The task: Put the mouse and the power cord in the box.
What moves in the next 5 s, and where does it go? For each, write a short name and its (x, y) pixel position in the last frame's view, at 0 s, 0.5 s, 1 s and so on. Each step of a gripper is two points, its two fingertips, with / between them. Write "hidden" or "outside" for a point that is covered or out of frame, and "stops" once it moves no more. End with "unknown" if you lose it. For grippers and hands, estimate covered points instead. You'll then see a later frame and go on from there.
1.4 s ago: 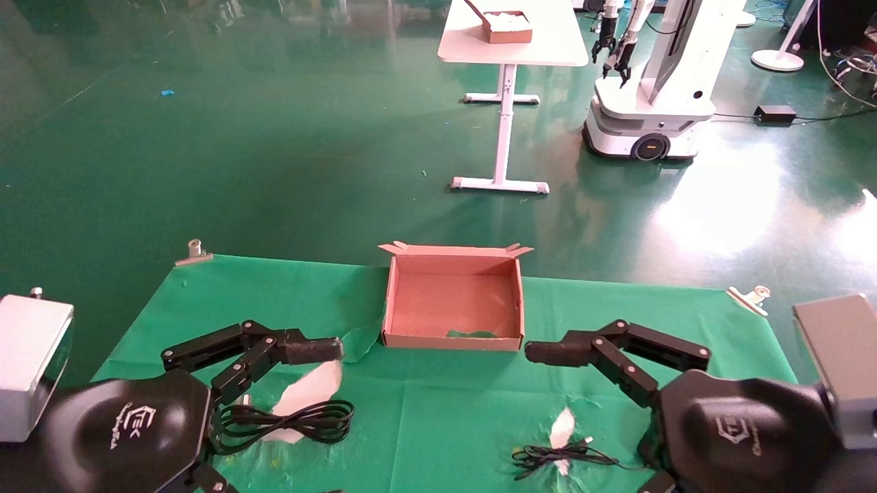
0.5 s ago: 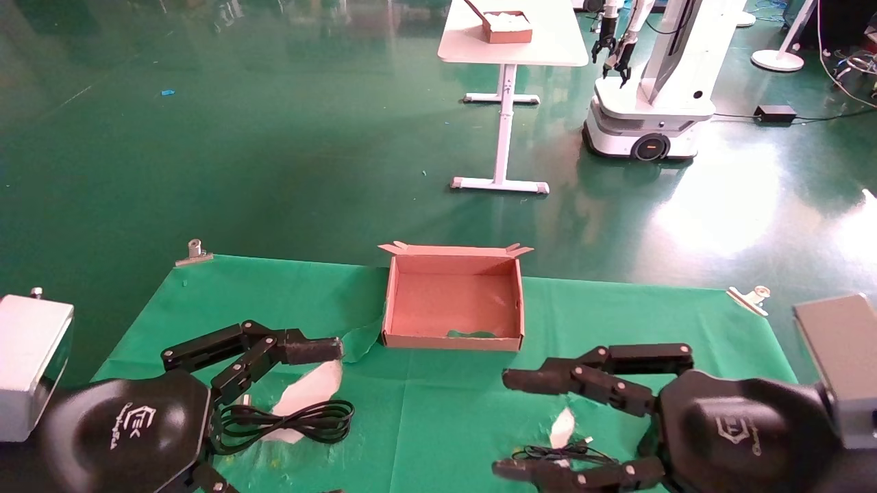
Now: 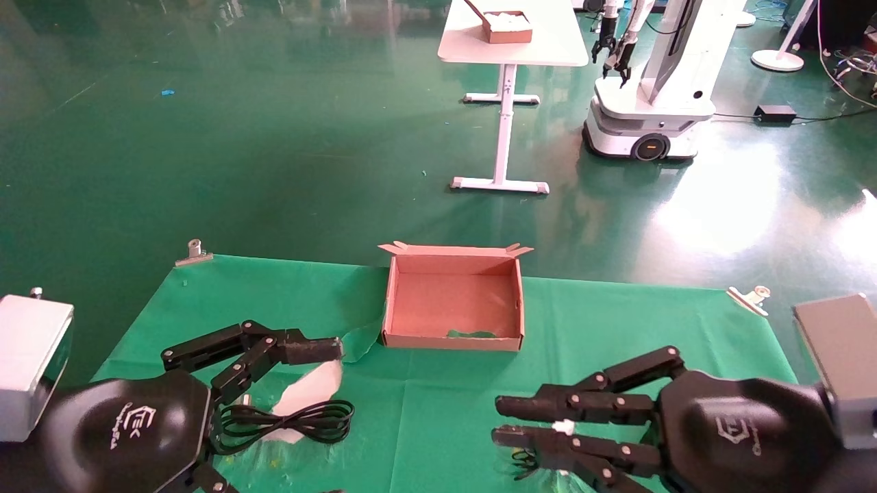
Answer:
robot's left gripper: (332, 487)/(331, 367) (332, 487)/(331, 367) (332, 487)/(331, 367) (332, 487)/(331, 367) (332, 487)/(331, 367) (332, 487)/(331, 367) outside/(332, 380) outside/(327, 456) outside/(295, 434) (282, 468)/(290, 408) (282, 433)/(287, 381)
robot's right gripper: (515, 417)/(518, 391) (515, 407)/(516, 401) (515, 407)/(516, 401) (515, 407)/(516, 401) (515, 407)/(516, 401) (515, 409)/(516, 399) (517, 428)/(521, 390) (542, 486)/(547, 413) outside/(561, 413) outside/(563, 417) outside/(586, 429)

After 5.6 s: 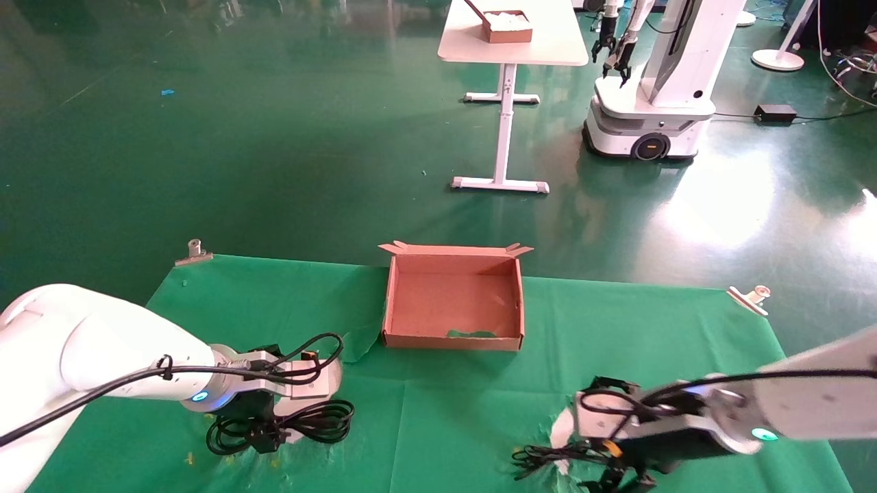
bundled black power cord: (281, 425) (281, 425) (281, 425) (281, 417) (330, 379) (391, 334) (452, 290) (477, 306) (492, 337) stops
black wired mouse: (610, 455) (610, 455) (610, 455) (610, 452) (622, 408) (638, 353) (653, 299) (657, 285) (658, 281) (598, 255) (544, 246)
robot's left gripper: (282, 431)/(287, 379) (282, 431)/(287, 379) (283, 429)/(287, 380) (285, 423)/(289, 386) (289, 407)/(290, 392) (343, 328)/(343, 321) (442, 283)/(442, 276) (455, 286)/(456, 278) (455, 291)/(457, 271) (419, 285)/(421, 247) (318, 277)/(317, 230)
robot's right gripper: (580, 466)/(576, 405) (566, 461)/(561, 405) (565, 460)/(561, 410) (561, 451)/(559, 420) (559, 437)/(558, 427) (584, 350)/(584, 346) (656, 269)/(657, 265) (686, 245)/(687, 240) (657, 239)/(658, 235) (599, 215)/(600, 211) (497, 176)/(498, 172)

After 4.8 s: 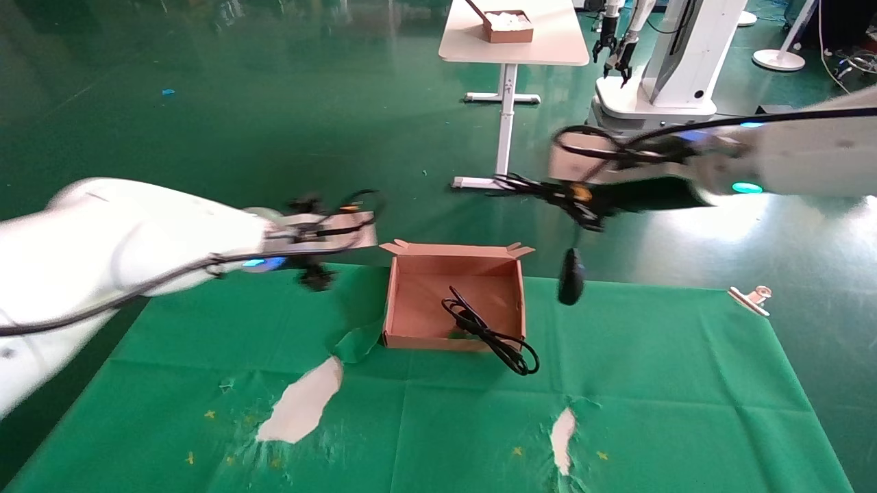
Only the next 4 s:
black wired mouse: (562, 240) (517, 256) (472, 273) (436, 286) stops
robot's left gripper: (346, 275)/(345, 231) (314, 280)/(312, 231) (311, 281)/(309, 232) (312, 281)/(310, 232) (317, 295)/(313, 246) (352, 382)/(341, 332) (395, 438)/(378, 384) (404, 454)/(389, 385) (346, 480)/(342, 367)
robot's right gripper: (540, 185)/(541, 180) (459, 194)/(459, 190) (462, 231)/(462, 226) (462, 232)/(463, 219) (460, 251)/(463, 217) (453, 288)/(469, 238) (462, 314)/(486, 257) (489, 361)/(512, 287) (532, 464)/(540, 348)

